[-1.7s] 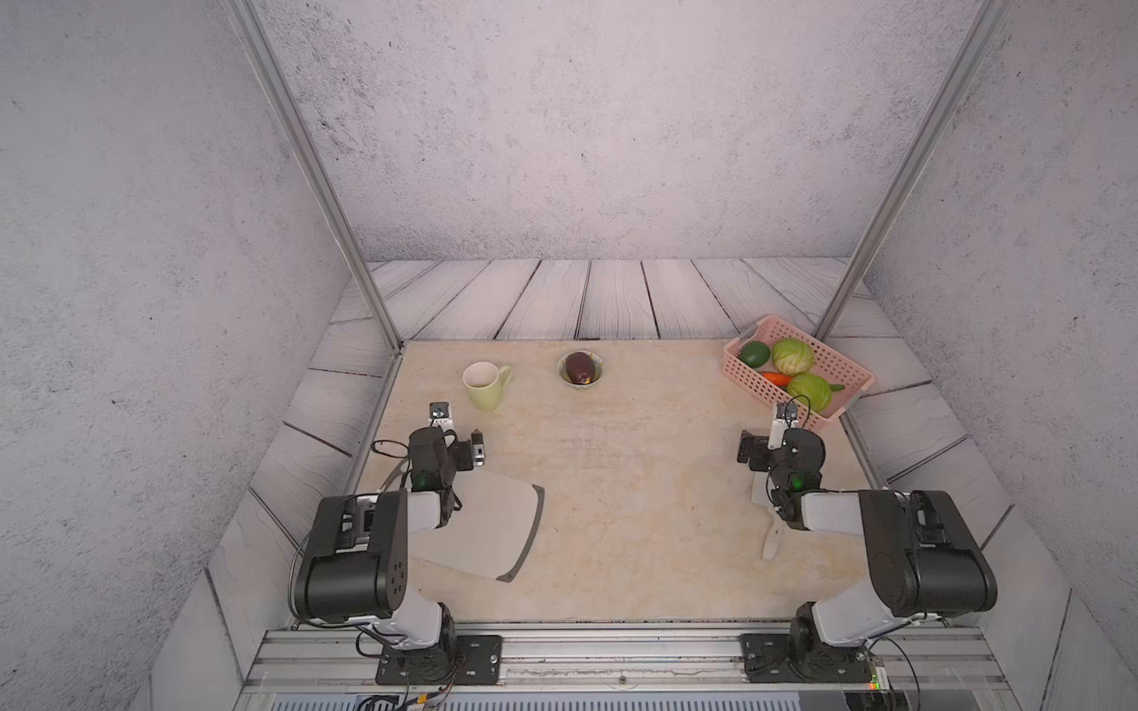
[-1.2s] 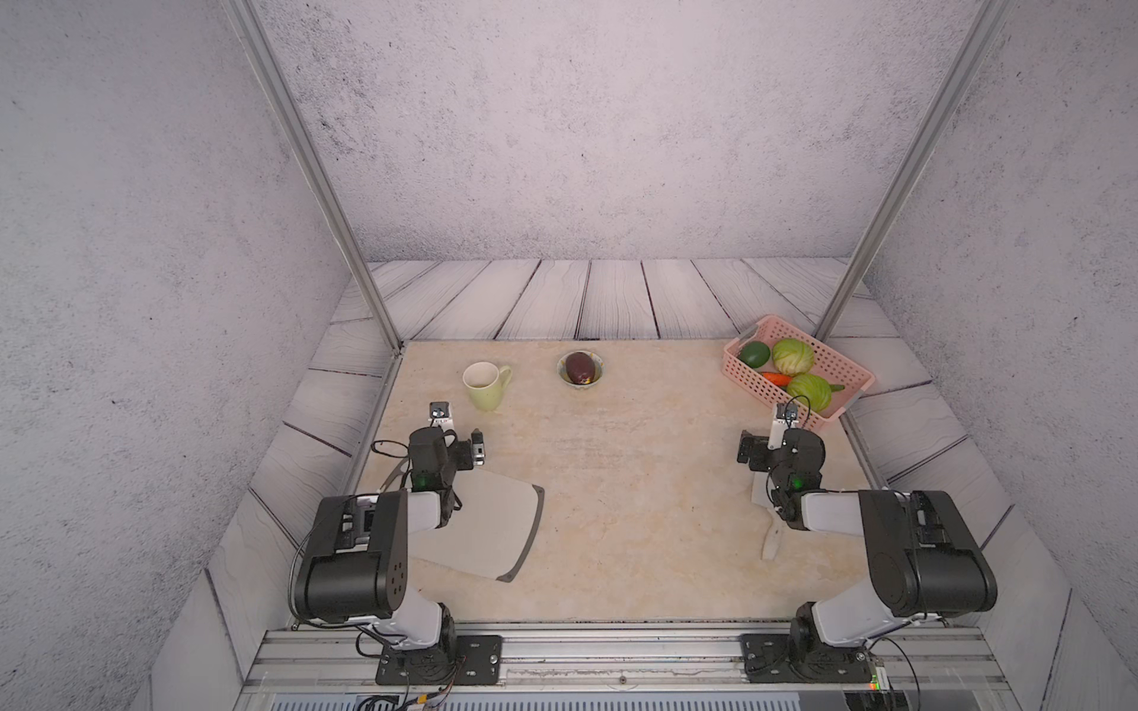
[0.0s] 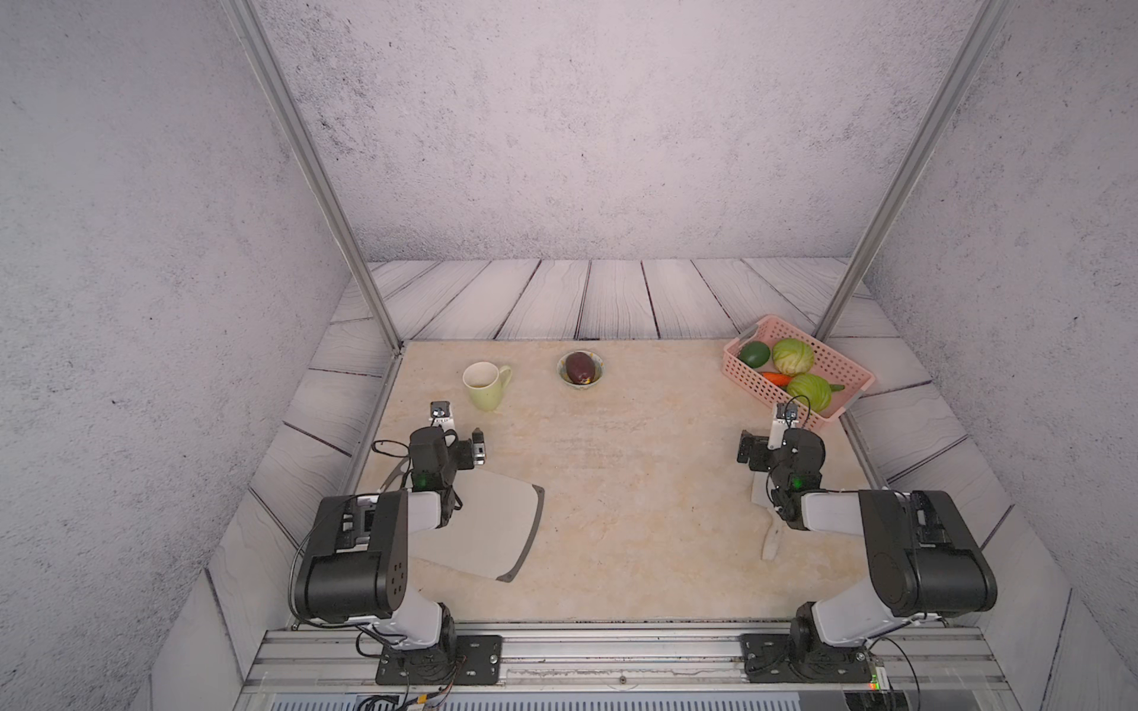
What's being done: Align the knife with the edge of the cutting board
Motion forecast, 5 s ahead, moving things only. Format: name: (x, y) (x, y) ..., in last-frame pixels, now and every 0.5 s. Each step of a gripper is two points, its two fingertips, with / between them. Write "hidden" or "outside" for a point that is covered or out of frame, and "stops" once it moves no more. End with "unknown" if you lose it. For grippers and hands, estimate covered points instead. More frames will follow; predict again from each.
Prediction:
robot's left gripper: (435, 433)/(477, 431) (435, 433)/(478, 431) (405, 425)/(449, 411) (377, 419)/(418, 388) (422, 402)/(463, 376) (412, 421)/(458, 397) (381, 472)/(420, 440) (383, 495)/(417, 462) (392, 497)/(424, 464) stops
robot's right gripper: (745, 433)/(789, 437) (745, 433)/(789, 437) (753, 419)/(799, 424) (770, 415)/(817, 430) (748, 435)/(791, 456) (655, 470)/(695, 477) (596, 494)/(637, 493) (572, 511)/(614, 505) (568, 513)/(609, 506) (554, 520)/(596, 512) (543, 526)/(584, 518)

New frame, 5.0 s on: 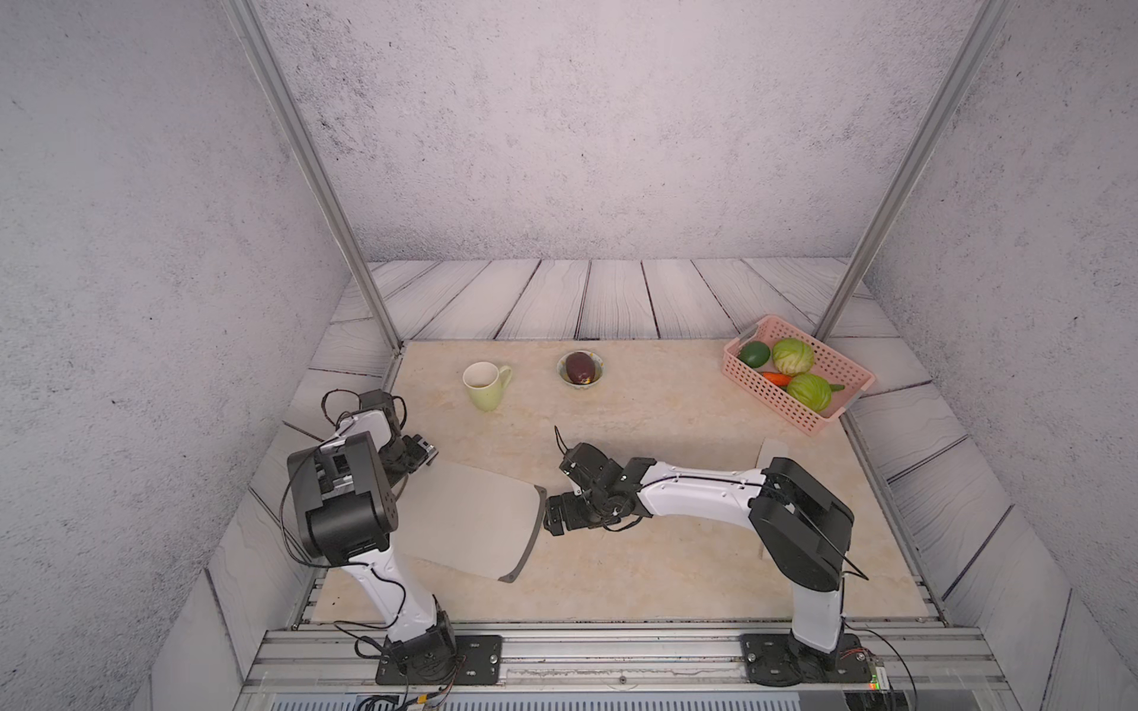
beige cutting board with grey ends: (457, 515) (473, 517) (479, 517) (493, 512) (511, 509) (531, 508) (546, 507) (546, 507) (546, 506) (550, 503) (567, 494)
robot's left gripper: (396, 496)/(429, 464) (416, 493)/(450, 463) (426, 491)/(460, 462) (434, 495)/(468, 464) (452, 504)/(487, 475) (476, 506)/(513, 480) (483, 478)/(521, 452) (444, 505)/(478, 471) (450, 517)/(482, 482) (464, 512)/(495, 479) (479, 499)/(514, 471)
robot's right gripper: (543, 526)/(584, 518) (535, 532)/(575, 525) (530, 523)/(569, 521) (541, 503)/(579, 508) (560, 480)/(596, 488) (581, 466)/(617, 475) (592, 479)/(628, 486) (604, 491)/(641, 498) (602, 503)/(638, 509) (599, 503)/(634, 509) (609, 498)/(646, 506)

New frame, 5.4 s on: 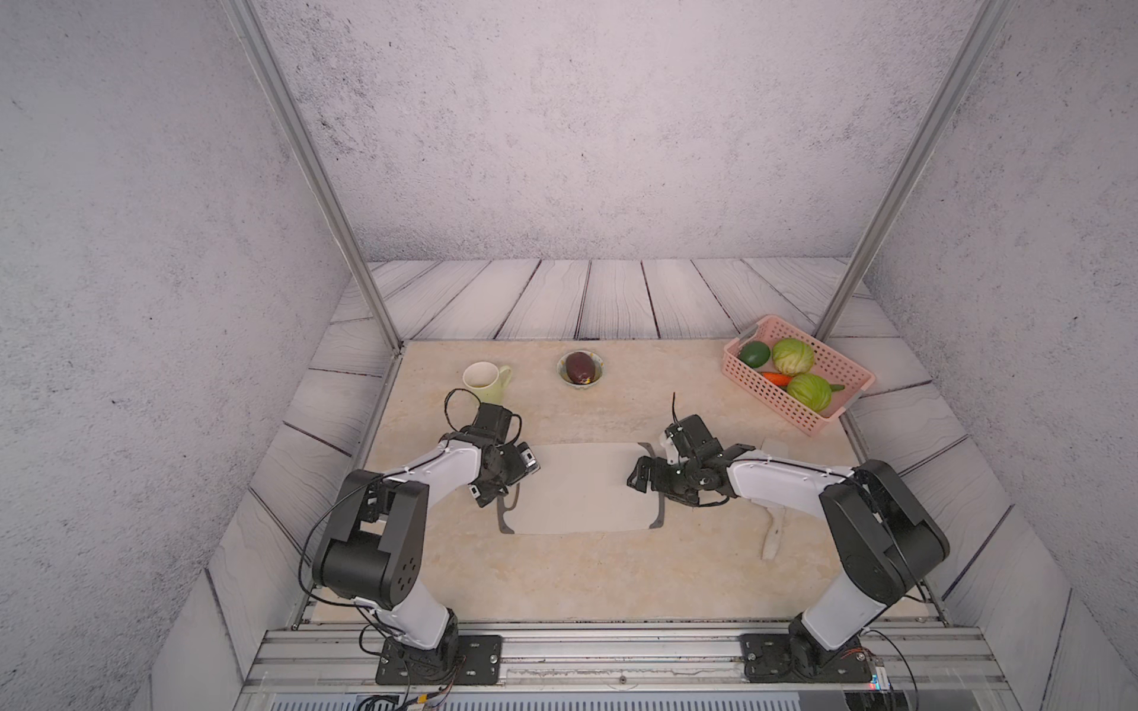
beige cutting board with grey ends: (581, 487) (597, 483) (603, 482) (607, 482) stops
robot's left gripper: (498, 494)/(534, 469) (515, 493)/(552, 471) (529, 485)/(568, 467) (544, 486)/(584, 472) (551, 483)/(590, 468) (551, 483)/(590, 467) (551, 482)/(590, 467) (551, 480)/(590, 465) stops
robot's right gripper: (628, 484)/(664, 495) (643, 476)/(679, 489) (648, 479)/(684, 491) (654, 481)/(690, 495) stops

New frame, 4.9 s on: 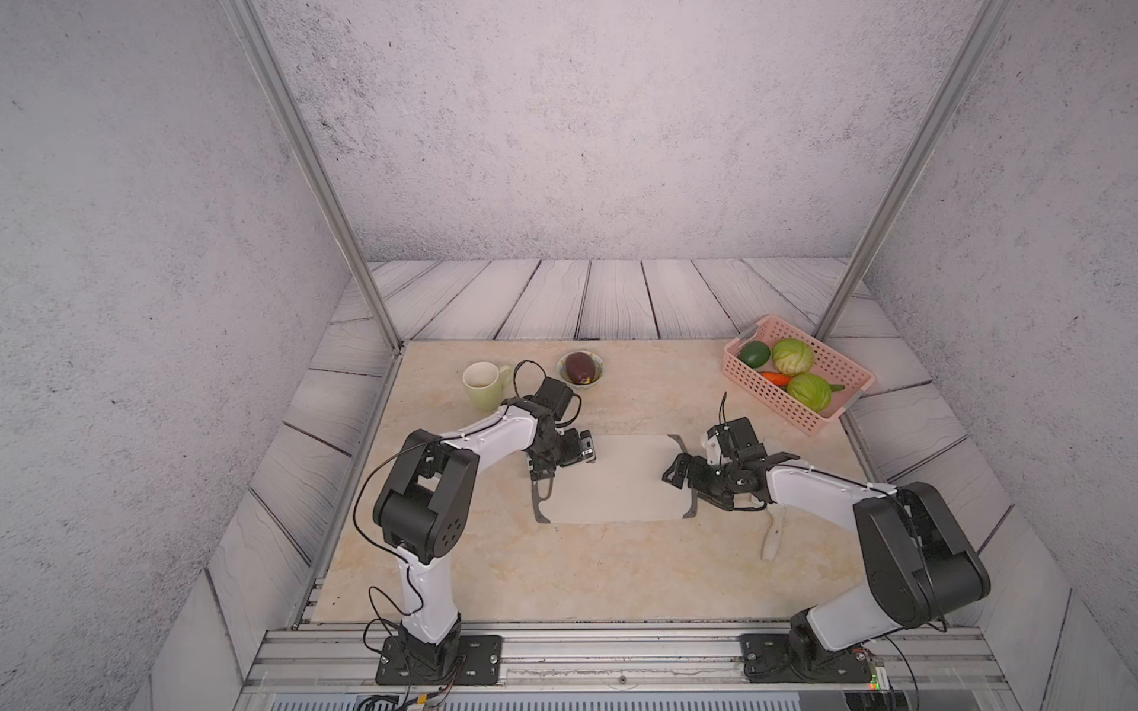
robot's left gripper: (555, 474)/(594, 460) (543, 455)/(580, 438) (523, 455)/(560, 435) (524, 469)/(561, 450) (528, 471)/(565, 453) stops
robot's right gripper: (663, 478)/(697, 496) (663, 479)/(697, 496) (665, 484)/(700, 501) (666, 487)/(701, 504) (666, 488)/(700, 504) (662, 489)/(697, 505) (661, 491)/(697, 506) (660, 492)/(696, 507) (660, 495)/(697, 509) stops

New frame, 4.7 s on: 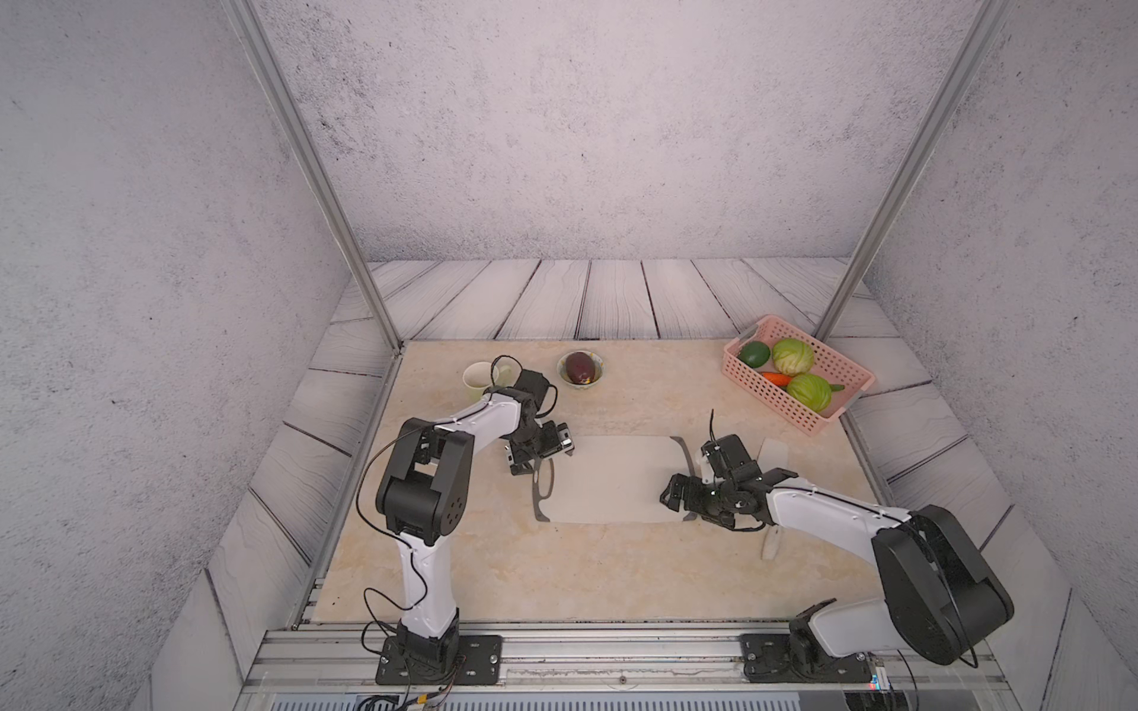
white kitchen knife: (770, 496) (770, 496) (770, 496) (770, 496) (770, 496) (770, 496) (770, 496) (770, 496) (769, 493) (760, 480) (742, 472)
robot's left gripper: (534, 471)/(571, 454) (530, 472)/(567, 453) (506, 447)/(542, 425) (504, 428)/(542, 408) (504, 413)/(546, 400) (513, 414)/(556, 406) (523, 415)/(566, 408) (526, 416)/(569, 409) (527, 417)/(570, 410) stops
robot's right gripper: (661, 500)/(699, 513) (669, 503)/(708, 517) (690, 507)/(730, 524) (725, 499)/(767, 523) (751, 507)/(788, 534) (753, 518)/(783, 541) (761, 525)/(782, 539) (767, 525)/(777, 532) (770, 525)/(782, 530) (757, 509)/(768, 510) (749, 501)/(760, 499)

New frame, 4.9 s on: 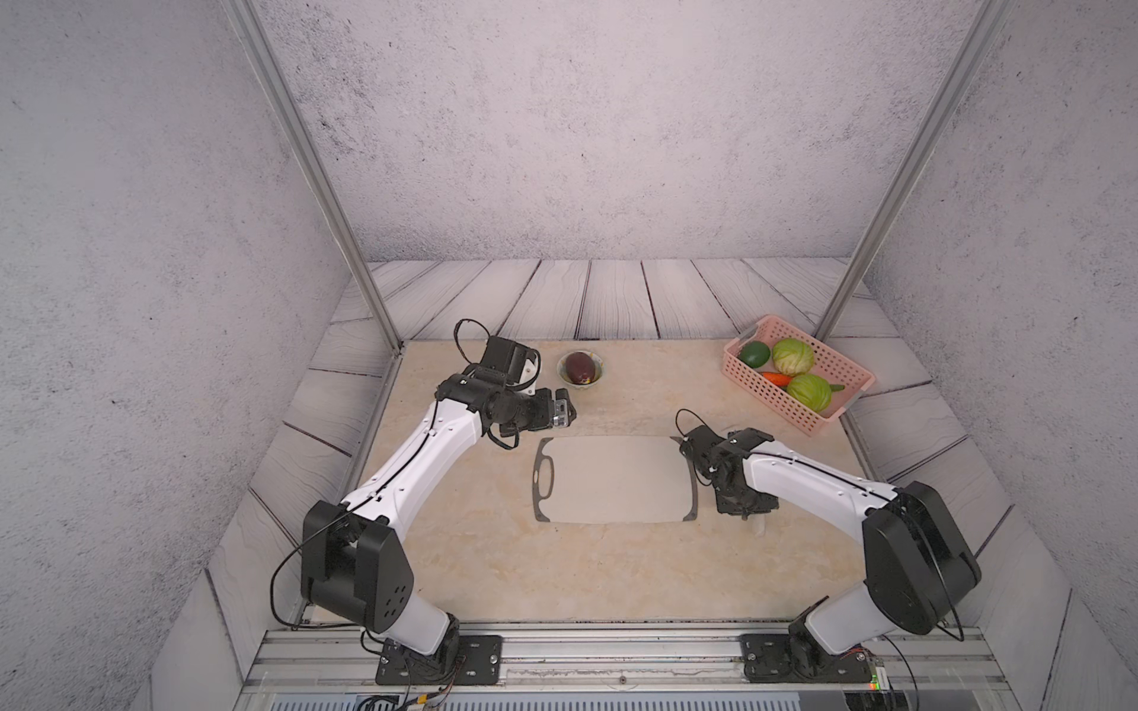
white kitchen knife: (747, 473) (725, 471) (702, 468) (680, 470) (660, 473) (644, 476) stops
robot's left gripper: (533, 422)/(574, 414) (530, 422)/(572, 414) (499, 412)/(540, 396) (494, 413)/(534, 394) stops
robot's right gripper: (751, 502)/(762, 501) (734, 499)/(744, 496) (716, 490)/(724, 485) (702, 484)/(708, 478) (681, 485)/(686, 479) (667, 488)/(671, 483) (659, 507)/(670, 494) (634, 509)/(661, 487) (620, 518)/(655, 500) (621, 511)/(652, 502) (632, 509)/(656, 503)

